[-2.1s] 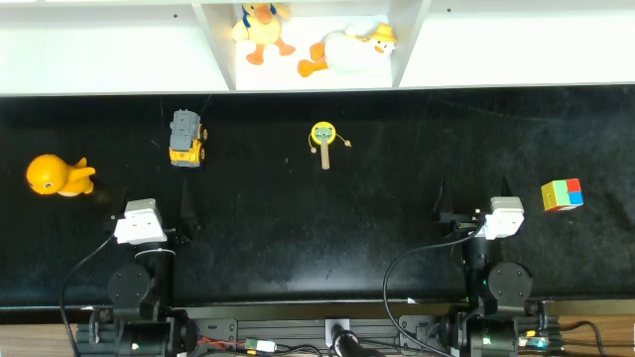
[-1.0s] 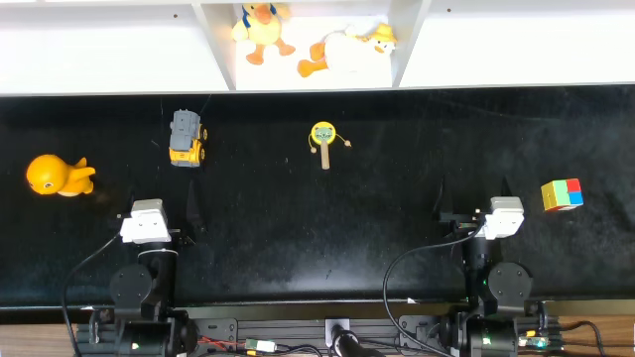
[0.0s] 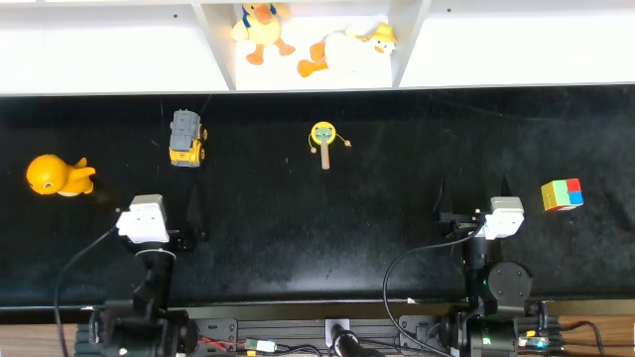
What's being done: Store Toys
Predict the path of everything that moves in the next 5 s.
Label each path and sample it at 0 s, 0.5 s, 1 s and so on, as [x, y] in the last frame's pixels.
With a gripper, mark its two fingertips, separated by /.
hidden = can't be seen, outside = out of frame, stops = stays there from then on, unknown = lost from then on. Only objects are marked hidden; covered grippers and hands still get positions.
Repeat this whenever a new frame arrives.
robot's left gripper: [141, 190]/[196, 189] [103, 202]/[164, 193] [69, 209]/[126, 185] [61, 186]/[116, 163] [42, 189]/[100, 171] [33, 188]/[89, 172] [23, 203]/[82, 194] [6, 198]/[68, 193] [6, 191]/[65, 186] [8, 184]/[63, 180] [13, 184]/[66, 180]

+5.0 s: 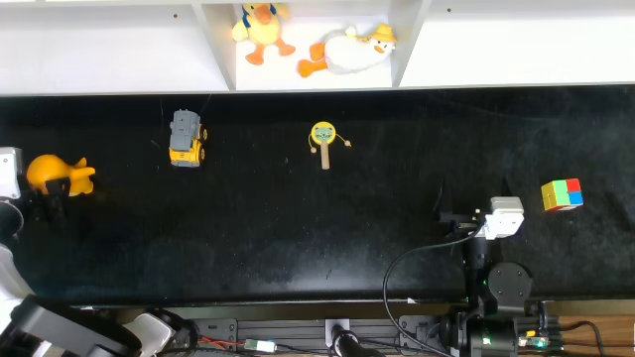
orange rubber dinosaur toy: [59, 176] [59, 176] [58, 175] [53, 168] [39, 137] [42, 92] [42, 83] [42, 74] [44, 65] [53, 60] [62, 56]
robot's left gripper: [13, 184]/[66, 180] [19, 173]/[72, 173] [32, 178]/[58, 177] [40, 175]/[46, 175] [16, 144]/[21, 144] [28, 103]/[33, 103] [17, 95]/[23, 95] [12, 88]/[18, 88] [31, 66]/[36, 66] [46, 58]/[52, 58] [41, 60]/[49, 59]

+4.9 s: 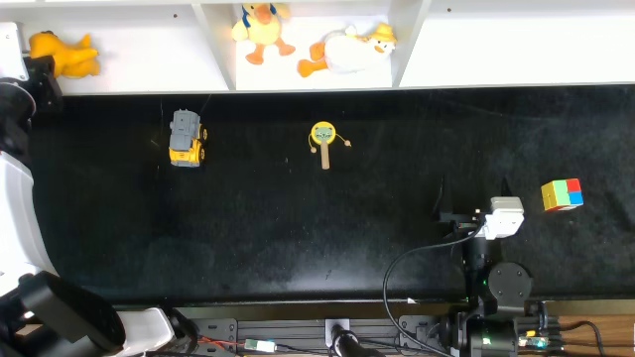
orange rubber dinosaur toy: [61, 57] [68, 56] [77, 54] [73, 61] [68, 63] [63, 58] [64, 55] [66, 54] stops
robot's left gripper: [43, 59]/[50, 59] [43, 61]/[51, 61] [59, 58]/[67, 58] [54, 65]/[62, 65] [50, 66]/[58, 66] [45, 60]/[53, 59] [49, 61]/[57, 61] [50, 60]/[58, 60] [54, 53]/[62, 52] [55, 50]/[64, 50] [53, 48]/[66, 47]

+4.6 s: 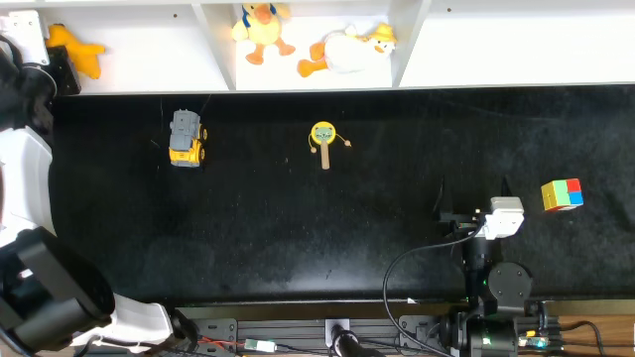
robot's left gripper: [55, 50]/[64, 49] [51, 48]/[69, 46] [35, 48]/[86, 45] [38, 47]/[92, 44] [41, 57]/[95, 54] [38, 70]/[93, 65] [29, 92]/[89, 85] [78, 153]/[138, 149] [140, 152]/[193, 157] [152, 149]/[200, 151] [161, 143]/[208, 144]

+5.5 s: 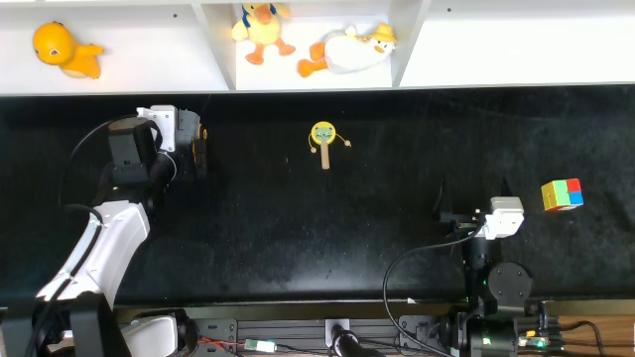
grey and yellow toy truck: [187, 139] [187, 139] [181, 136] [176, 137] [166, 141] [155, 108] [157, 93] [159, 85] [157, 72] [157, 59] [164, 56]
robot's left gripper: [159, 144]/[205, 144] [162, 144]/[197, 143] [168, 142]/[190, 141] [166, 148]/[188, 147] [151, 149]/[175, 148] [139, 117]/[164, 116] [145, 103]/[169, 102] [144, 92]/[169, 91] [143, 79]/[167, 78] [143, 65]/[167, 64] [150, 62]/[173, 62]

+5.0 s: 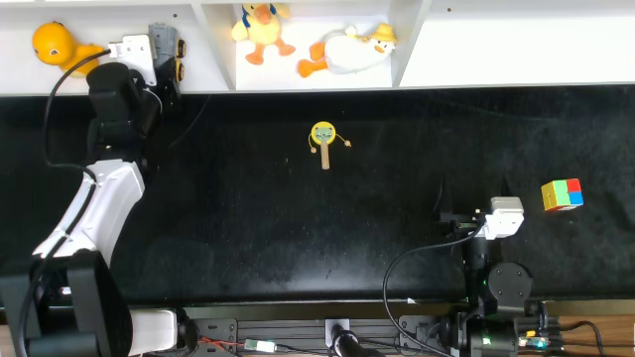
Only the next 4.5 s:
robot's left gripper: [150, 62]/[173, 62] [153, 62]/[176, 61] [140, 62]/[189, 61] [141, 77]/[191, 76] [121, 105]/[177, 105] [113, 143]/[174, 142] [128, 144]/[191, 150] [133, 161]/[193, 164] [133, 178]/[191, 178] [133, 185]/[190, 183]

